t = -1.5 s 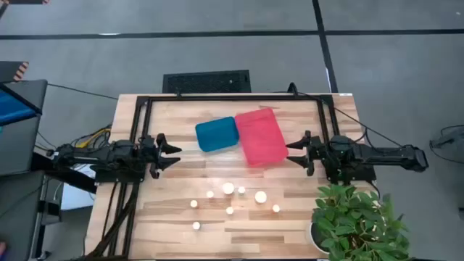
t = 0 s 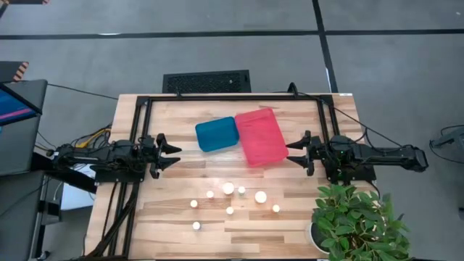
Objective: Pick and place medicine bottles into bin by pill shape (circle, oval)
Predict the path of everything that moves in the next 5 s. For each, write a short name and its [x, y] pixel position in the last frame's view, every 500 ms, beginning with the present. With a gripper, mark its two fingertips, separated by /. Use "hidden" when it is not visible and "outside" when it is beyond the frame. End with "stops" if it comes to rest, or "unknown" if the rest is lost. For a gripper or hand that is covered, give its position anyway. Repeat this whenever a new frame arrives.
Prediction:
robot's left gripper: [182, 151]/[180, 159] [182, 151]/[180, 159] [182, 151]/[180, 159] [181, 148]/[180, 153] [179, 138]/[179, 141] [178, 136]/[178, 137] [171, 130]/[167, 133] [165, 128]/[158, 132] [170, 125]/[164, 130] [172, 128]/[166, 134] [173, 133]/[166, 140]
robot's right gripper: [286, 158]/[286, 146] [286, 158]/[286, 147] [286, 158]/[286, 147] [286, 158]/[286, 146] [287, 153]/[286, 145] [288, 151]/[286, 146] [289, 140]/[287, 138] [304, 128]/[300, 121] [283, 161]/[286, 150] [264, 189]/[266, 177] [259, 201]/[260, 188]

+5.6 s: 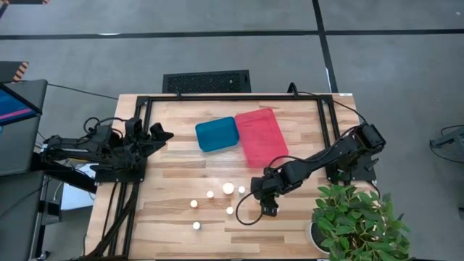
large orange pill bottle with white cap: hidden [260, 198] hidden hidden hidden hidden hidden hidden [254, 162] hidden hidden
robot's right gripper: [261, 205]/[262, 192] [255, 205]/[256, 191] [256, 214]/[257, 199] [258, 205]/[259, 189] [259, 205]/[260, 189] [257, 208]/[257, 192] [260, 207]/[260, 193] [261, 203]/[261, 193] [257, 173]/[259, 164] [254, 127]/[260, 120] [256, 124]/[262, 117]

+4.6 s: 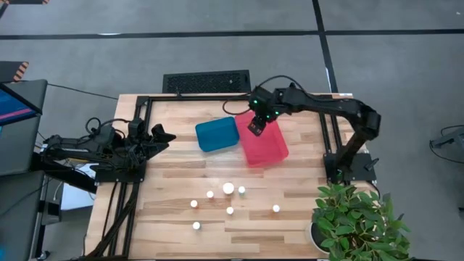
robot's right gripper: [253, 125]/[259, 118] [257, 124]/[263, 118] [260, 125]/[266, 118] [261, 123]/[268, 116] [260, 123]/[267, 115] [262, 118]/[270, 108] [247, 164]/[251, 151] [232, 191]/[231, 176] [230, 198]/[227, 180] stops

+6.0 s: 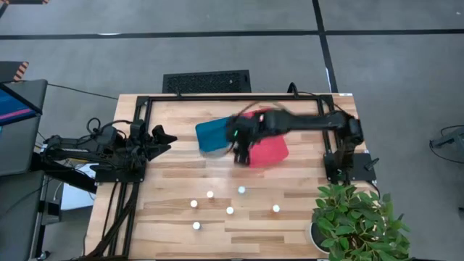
robot's right gripper: [234, 149]/[235, 139] [244, 123]/[247, 115] [247, 127]/[251, 119] [247, 127]/[251, 118] [248, 125]/[252, 117] [248, 125]/[253, 116] [242, 117]/[247, 106] [231, 160]/[232, 146] [221, 203]/[219, 189] [205, 208]/[202, 194] [193, 210]/[190, 196]

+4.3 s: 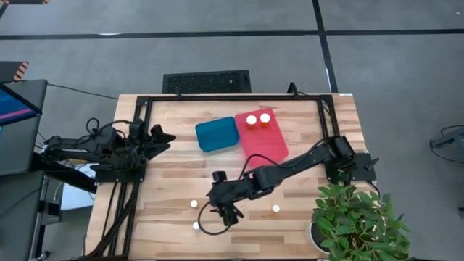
small orange pill bottle with white cap: [194, 204] [194, 204] hidden hidden hidden hidden hidden hidden hidden hidden [261, 133]
robot's left gripper: [176, 138]/[170, 145] [176, 135]/[171, 142] [176, 135]/[171, 143] [176, 135]/[171, 143] [176, 135]/[171, 143] [176, 135]/[171, 143] [176, 135]/[171, 143] [176, 135]/[171, 143] [175, 135]/[171, 142] [175, 134]/[170, 142] [174, 128]/[171, 135]
robot's right gripper: [210, 212]/[207, 197] [196, 208]/[193, 194] [190, 211]/[187, 197] [193, 208]/[191, 194] [194, 209]/[192, 195] [196, 211]/[193, 200] [194, 209]/[192, 200] [194, 207]/[193, 202] [198, 179]/[197, 174] [244, 137]/[245, 131] [258, 134]/[261, 130]

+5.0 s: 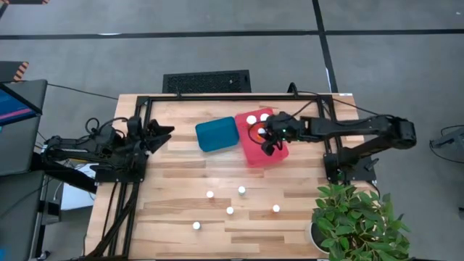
small orange pill bottle with white cap: [261, 133] [257, 134] [252, 135] stops
robot's left gripper: [174, 128]/[171, 135] [173, 125]/[171, 131] [173, 125]/[171, 131] [173, 124]/[171, 131] [173, 125]/[171, 131] [173, 125]/[171, 132] [176, 132]/[174, 140] [177, 133]/[175, 141] stops
robot's right gripper: [258, 134]/[261, 130] [250, 134]/[252, 130] [248, 137]/[250, 133] [247, 138]/[251, 132] [248, 134]/[254, 126] [229, 150]/[232, 139] [196, 187]/[196, 173] [193, 220]/[191, 206] [194, 231]/[192, 218] [196, 235]/[193, 221] [195, 230]/[193, 216]

